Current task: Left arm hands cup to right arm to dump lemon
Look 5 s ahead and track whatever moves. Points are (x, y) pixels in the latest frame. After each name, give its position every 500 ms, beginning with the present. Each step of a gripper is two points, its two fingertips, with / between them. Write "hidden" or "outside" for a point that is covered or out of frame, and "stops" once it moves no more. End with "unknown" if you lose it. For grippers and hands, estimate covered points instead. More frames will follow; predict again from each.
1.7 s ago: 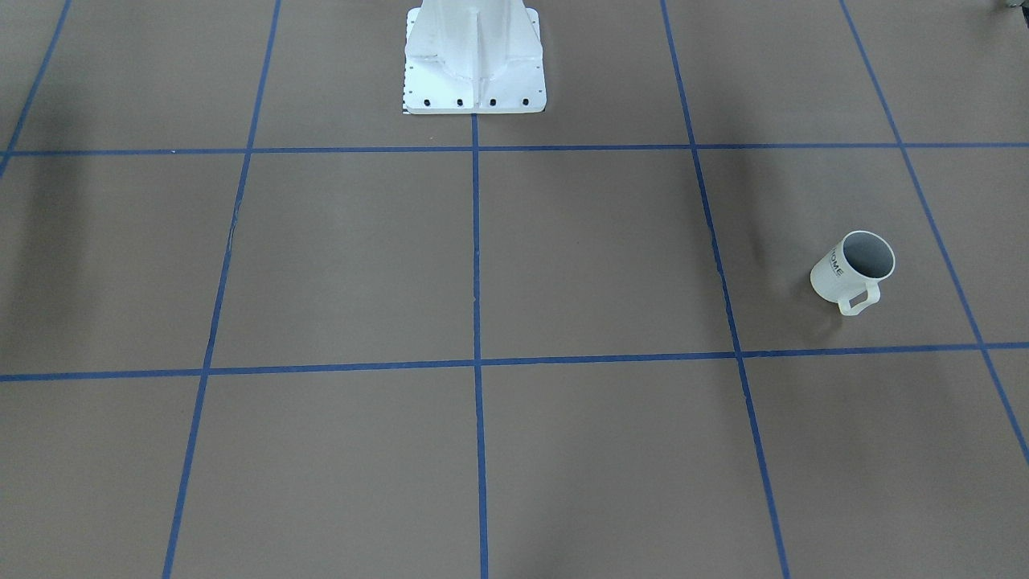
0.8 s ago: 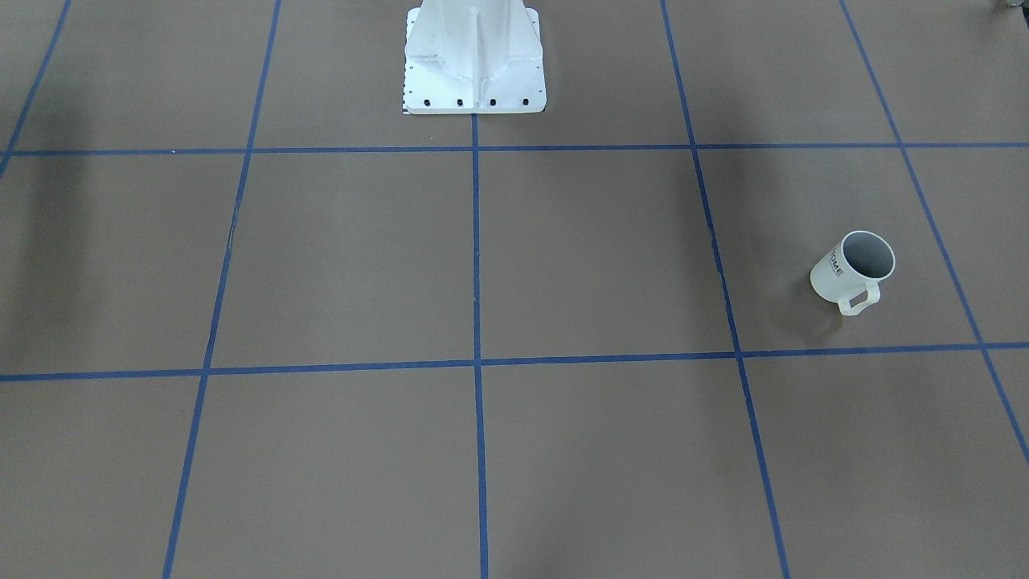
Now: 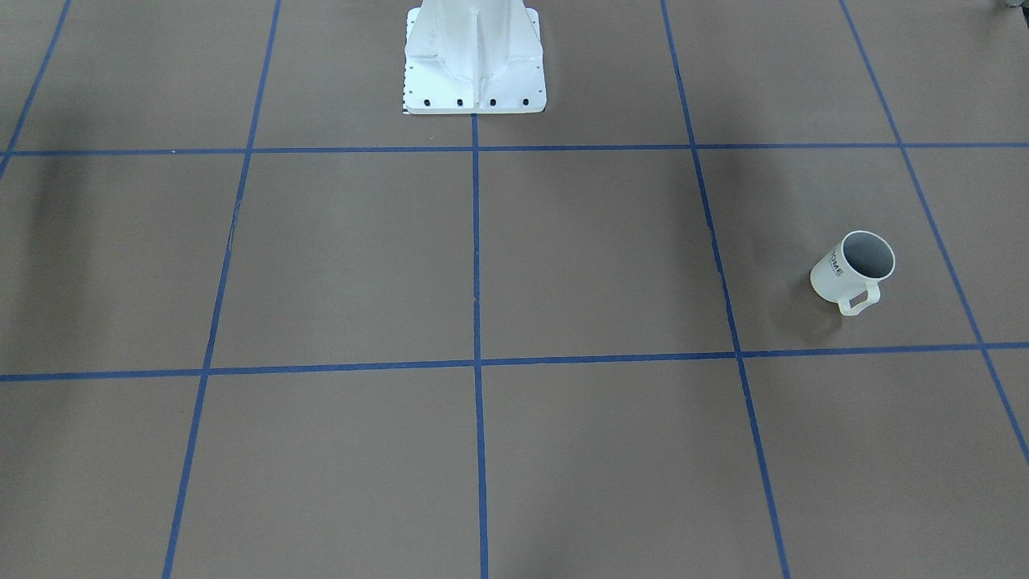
white HOME mug: (852, 270) (852, 270) (852, 270) (852, 270) (852, 270) (849, 267) (846, 264) (816, 271) (750, 279) (665, 276) (606, 271)
robot's left gripper: outside outside (982, 247)/(924, 238) (929, 253)/(873, 249) (900, 265)/(870, 263) (883, 265)/(881, 264) (884, 254)/(882, 253) (864, 260)/(862, 260) (791, 261)/(789, 261) (701, 254)/(699, 254) (645, 251)/(643, 251)
robot's right gripper: outside outside (74, 212)/(8, 255) (129, 237)/(61, 273) (133, 237)/(65, 273) (135, 235)/(67, 272) (158, 234)/(91, 282) (257, 261)/(194, 314) (373, 278)/(314, 320) (470, 286)/(413, 321) (524, 258)/(469, 287)

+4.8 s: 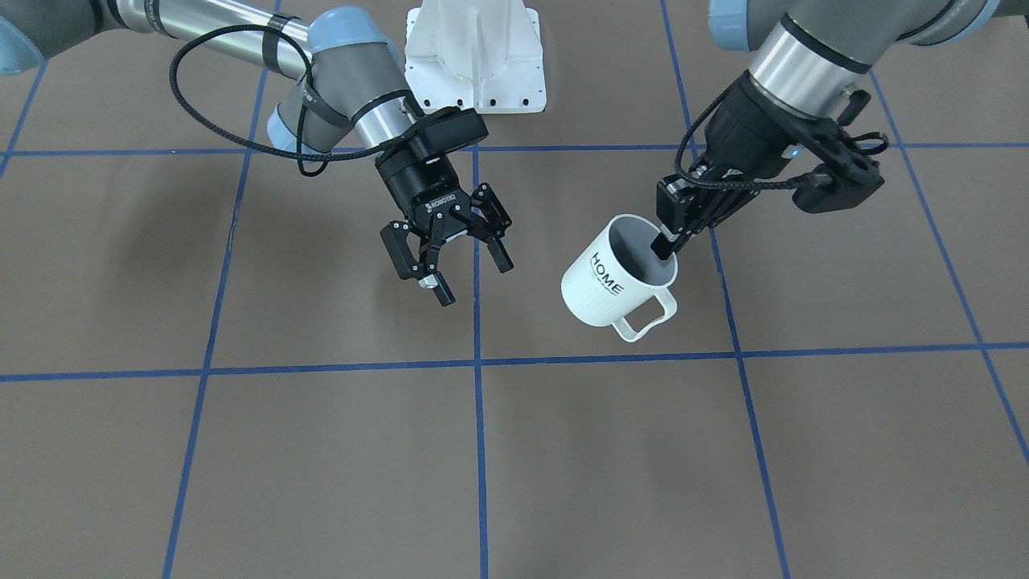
white HOME mug: (619, 275) (591, 267) (563, 258) (544, 252) (535, 247) (526, 241) (516, 234) (509, 236) (503, 239) (494, 243) (383, 244)
robot's left gripper: (663, 254)/(661, 254) (633, 248)/(631, 249) (602, 243)/(600, 243) (581, 233)/(579, 233) (569, 226)/(567, 226) (552, 218)/(550, 218) (549, 216)/(546, 216) (547, 214)/(545, 214) (555, 212)/(540, 212) (668, 223)/(603, 220) (832, 249)/(762, 243)
robot's right gripper: (506, 274)/(450, 305) (531, 245)/(478, 274) (533, 240)/(481, 269) (534, 238)/(483, 267) (533, 238)/(482, 267) (533, 238)/(482, 267) (533, 238)/(482, 266) (530, 241)/(478, 268) (533, 239)/(485, 265) (517, 252)/(464, 279) (465, 272)/(406, 302)

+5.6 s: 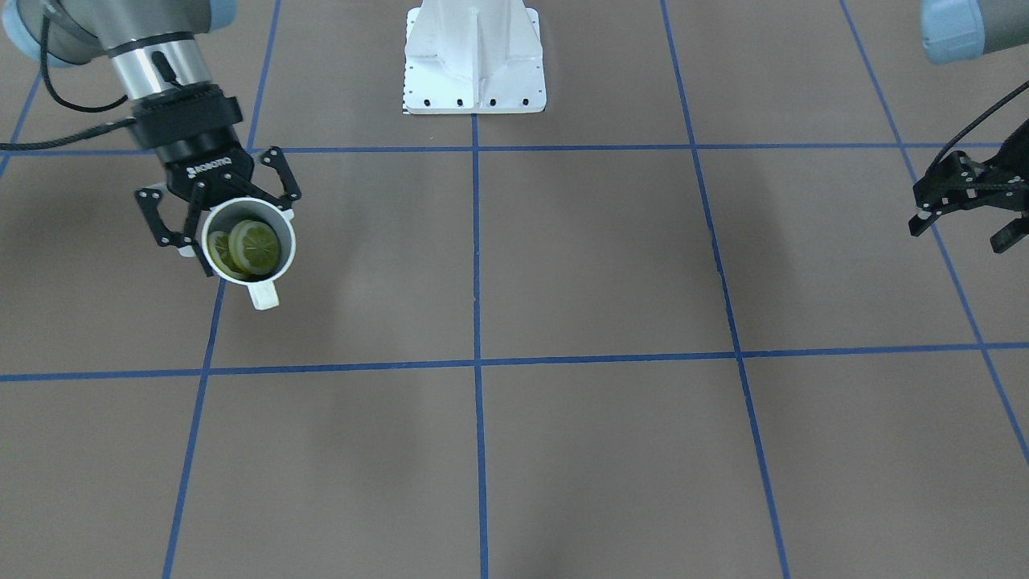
robot's right gripper: (288, 248)/(217, 275) (175, 200)/(106, 223) (35, 185)/outside outside outside outside outside outside outside outside outside

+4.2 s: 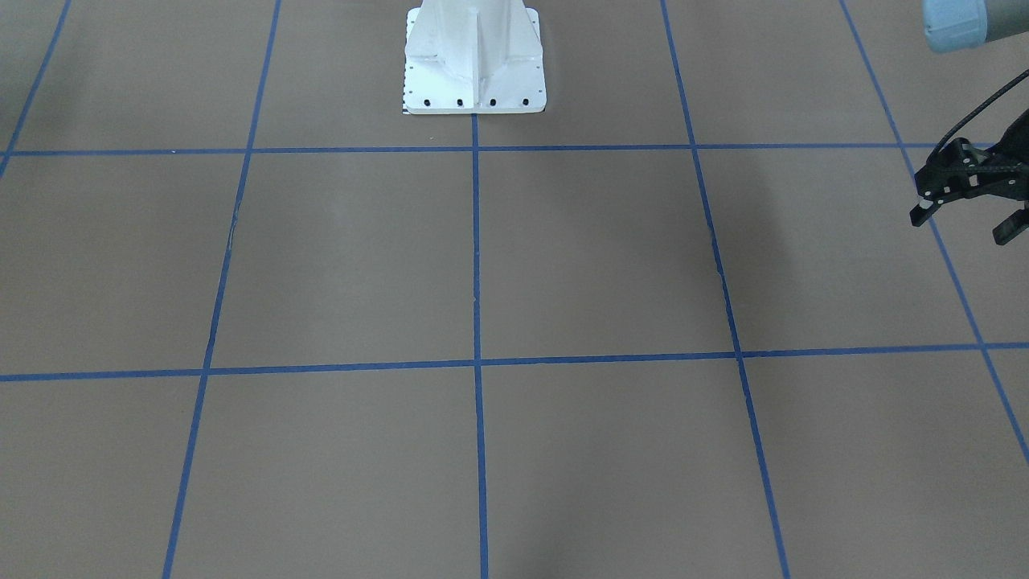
white HOME mug: hidden hidden hidden hidden hidden hidden hidden hidden hidden (63, 335) (234, 323)
robot's left gripper: (992, 240)/(915, 222) (992, 239)/(916, 222) (992, 239)/(915, 221) (992, 239)/(915, 221) (992, 238)/(916, 221) (989, 236)/(914, 218) (987, 234)/(912, 216) (986, 234)/(911, 216) (985, 235)/(911, 217) (982, 236)/(908, 220) (962, 241)/(890, 232)
robot's right gripper: outside outside outside outside outside outside outside outside outside (64, 325)/outside (285, 333)/(211, 360)

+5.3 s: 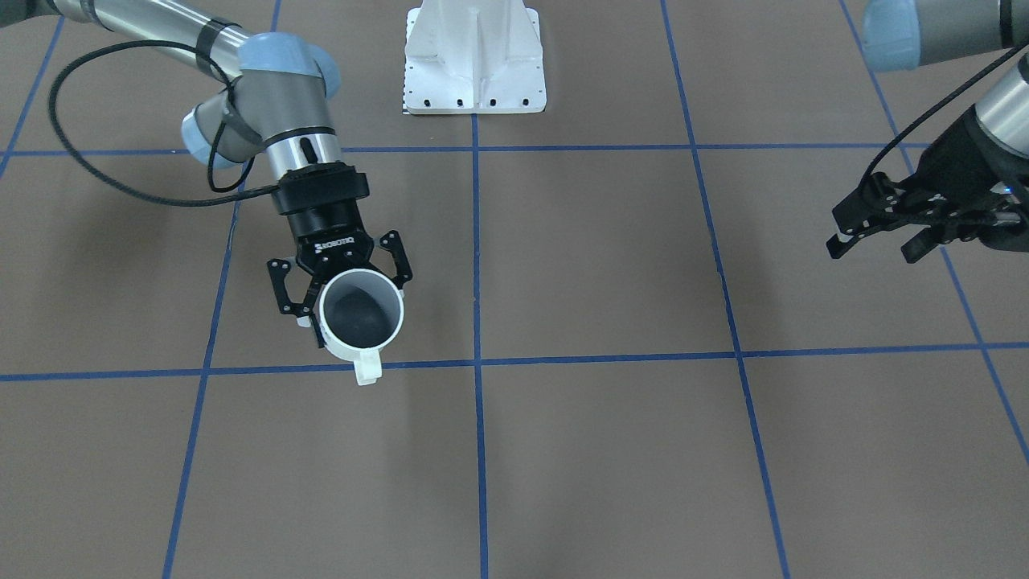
white HOME mug: (360, 317) (400, 319) (439, 320) (473, 321) (483, 315) (491, 308) stops
robot's left gripper: (903, 257)/(833, 252) (770, 290)/(706, 289) (670, 317)/(606, 320) (617, 310)/(552, 312) (574, 301)/(523, 299) (550, 296)/(519, 294) (543, 295)/(524, 294) (540, 295)/(525, 294) (537, 294)/(528, 294) stops
robot's right gripper: (389, 330)/(319, 350) (464, 349)/(400, 363) (493, 340)/(431, 351) (491, 336)/(433, 344) (500, 331)/(443, 340) (511, 321)/(454, 331) (513, 319)/(455, 328) (513, 318)/(455, 328) (513, 318)/(455, 328) (513, 311)/(449, 321) (504, 295)/(440, 306)

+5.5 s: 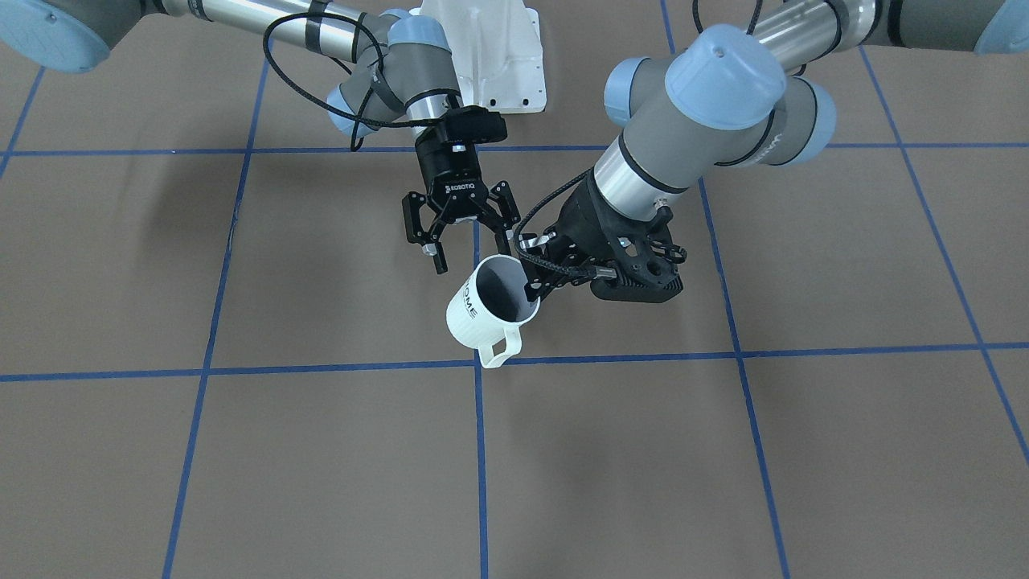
white HOME mug: (492, 307) (496, 311) (499, 314) (524, 326) (560, 339) (659, 331) (758, 324) (830, 313) (829, 291) (828, 269) (828, 257)
robot's left gripper: (533, 295)/(530, 295) (534, 297)/(532, 297) (538, 301)/(536, 301) (550, 310)/(548, 309) (600, 327)/(597, 327) (731, 344)/(728, 344) (834, 331)/(831, 330) (871, 300)/(868, 300) (888, 249)/(886, 249) (881, 244)/(879, 243) (853, 252)/(850, 252)
robot's right gripper: (505, 264)/(445, 276) (491, 229)/(428, 247) (454, 248)/(386, 272) (385, 318)/(311, 345) (274, 350)/(194, 378) (137, 356)/(49, 374) (14, 344)/outside outside outside stops

